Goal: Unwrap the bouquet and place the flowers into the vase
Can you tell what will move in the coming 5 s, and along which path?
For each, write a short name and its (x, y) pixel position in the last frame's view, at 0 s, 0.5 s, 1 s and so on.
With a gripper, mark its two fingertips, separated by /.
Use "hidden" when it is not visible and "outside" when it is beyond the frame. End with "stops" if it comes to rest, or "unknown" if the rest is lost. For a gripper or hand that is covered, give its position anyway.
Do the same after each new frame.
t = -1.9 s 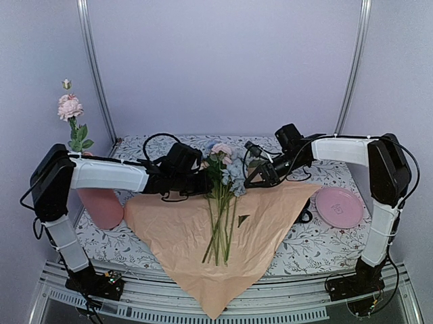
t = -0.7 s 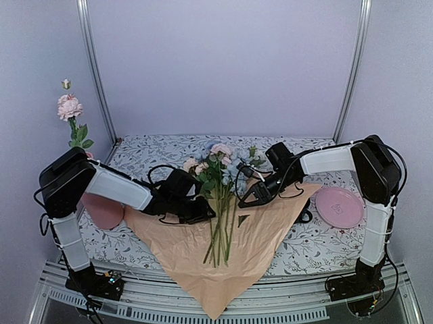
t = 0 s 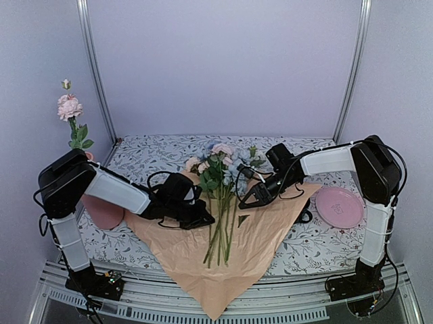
peach rose stem: (205, 195) (200, 179) (193, 144) (191, 139) (193, 145) (193, 149) (193, 147) (192, 133) (187, 105) (165, 78) (113, 65)
robot's left gripper: (213, 222)/(213, 222) (205, 206)/(205, 206) (210, 179)/(211, 179) (208, 173)/(211, 171) (197, 164)/(203, 160) (198, 159)/(201, 157) (202, 159)/(203, 158) (203, 156)/(203, 156) (193, 119)/(194, 119) (174, 97)/(175, 97) (112, 73)/(113, 73)
robot's right gripper: (240, 208)/(241, 206) (236, 200)/(237, 198) (220, 213)/(220, 210) (219, 214)/(219, 214) (224, 222)/(224, 222) (224, 224)/(224, 224) (224, 224)/(224, 224) (229, 221)/(229, 219) (250, 195)/(250, 192) (253, 189)/(253, 184) (253, 189)/(254, 184)

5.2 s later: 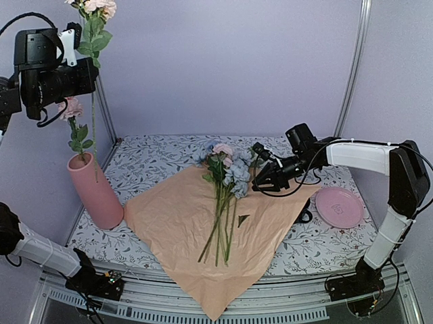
peach rose stem: (93, 61) (58, 49) (60, 72) (62, 95) (67, 115) (69, 129) (67, 135) (66, 141) (63, 145) stops
robot's left gripper: (96, 73)/(98, 72) (61, 62)/(62, 62) (68, 85)/(70, 85) (70, 114)/(71, 114) (70, 129)/(71, 128) (66, 133)/(77, 128) (62, 139)/(81, 130) (57, 155)/(78, 144) (57, 172)/(77, 163) (77, 170)/(87, 164) (125, 166)/(130, 166)
robot's right gripper: (253, 189)/(254, 183) (254, 188)/(254, 182) (255, 188)/(255, 182) (256, 190)/(256, 184) (255, 194)/(256, 189) (255, 195)/(255, 190) (255, 196)/(255, 190) (255, 197)/(255, 191) (254, 198)/(254, 192) (250, 203)/(250, 197) (249, 204)/(249, 198)

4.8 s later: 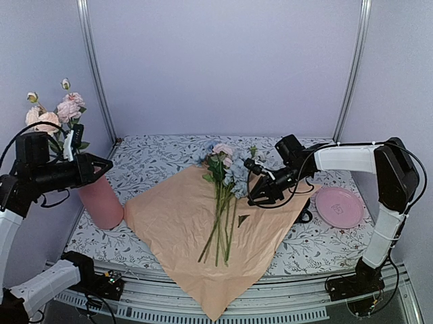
pink rose stem: (220, 188) (220, 188) (220, 188) (220, 188) (220, 188) (220, 188) (220, 188) (219, 186) (222, 161) (224, 108) (230, 80)
robot's left gripper: (109, 167)/(114, 164) (164, 168)/(171, 171) (188, 177)/(200, 183) (215, 193)/(224, 195) (220, 219)/(230, 221) (220, 229)/(230, 230) (218, 233)/(226, 232) (219, 236)/(222, 236) (217, 218)/(218, 218) (239, 166)/(239, 166) (253, 146)/(253, 146)
robot's right gripper: (249, 204)/(249, 199) (249, 202)/(250, 197) (255, 178)/(257, 174) (264, 180)/(266, 178) (266, 185)/(268, 182) (266, 182)/(268, 178) (266, 185)/(267, 181) (265, 186)/(267, 183) (266, 187)/(267, 184) (260, 170)/(258, 167) (253, 175)/(250, 172)

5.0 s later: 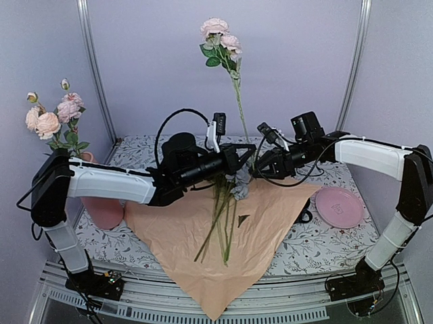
pink rose stem: (230, 79) (229, 99) (223, 104) (217, 109) (217, 107) (216, 106) (215, 99) (192, 74) (152, 62) (115, 59) (80, 59)
robot's left gripper: (253, 146)/(253, 146) (242, 140)/(248, 139) (226, 127)/(233, 125) (225, 128)/(232, 126) (225, 128)/(232, 126) (226, 126)/(229, 125) (227, 124)/(227, 124) (198, 88)/(199, 88) (157, 90)/(158, 90) (116, 77)/(116, 77) (77, 79)/(78, 79)
robot's right gripper: (253, 175)/(250, 172) (254, 187)/(254, 187) (252, 192)/(252, 192) (250, 192)/(250, 191) (247, 189)/(247, 189) (247, 185)/(247, 185) (246, 183)/(247, 183) (269, 174)/(272, 168) (269, 174)/(273, 168) (269, 176)/(272, 170) (269, 178)/(272, 172)

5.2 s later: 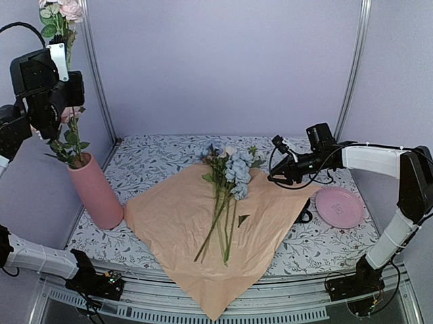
pink rose stem: (68, 59) (75, 72) (86, 107) (83, 123) (86, 133) (87, 139) stops
robot's left gripper: (71, 79)/(71, 79) (75, 90)/(76, 90) (89, 124)/(89, 124) (85, 142)/(86, 142) (80, 149)/(88, 149) (88, 148)/(91, 148) (118, 161)/(118, 161) (192, 183)/(196, 185) (208, 202)/(215, 205) (215, 214)/(221, 218) (217, 225)/(222, 227)
robot's right gripper: (269, 178)/(272, 172) (269, 179)/(272, 173) (268, 180)/(271, 175) (267, 183)/(271, 177) (267, 184)/(270, 178) (267, 185)/(270, 180) (266, 187)/(268, 182) (266, 186)/(269, 182) (273, 159)/(275, 152) (275, 177)/(278, 170) (275, 177)/(279, 170)

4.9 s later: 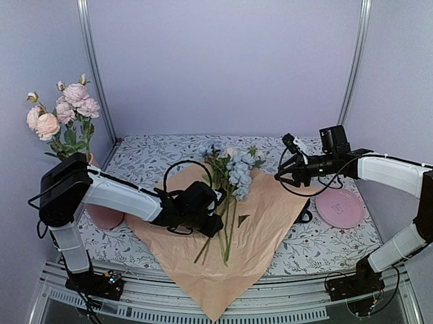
light blue flower stem: (228, 191) (228, 191) (231, 190) (233, 167) (231, 146) (226, 128) (221, 109) (216, 107) (214, 117) (210, 125) (205, 127)
robot's left gripper: (217, 224)/(222, 227) (216, 222)/(224, 225) (218, 227)/(219, 228) (224, 204)/(225, 204) (232, 175)/(233, 175) (235, 156)/(236, 156) (236, 153)/(236, 153) (230, 158)/(236, 157) (216, 148)/(223, 147) (215, 141)/(221, 140) (217, 139)/(219, 138)
robot's right gripper: (275, 177)/(279, 169) (275, 178)/(278, 170) (274, 181)/(277, 173) (272, 174)/(275, 168) (253, 186)/(253, 178) (240, 197)/(239, 189) (236, 194)/(235, 191) (237, 197)/(237, 196) (242, 205)/(242, 204) (240, 209)/(240, 209) (240, 212)/(240, 211)

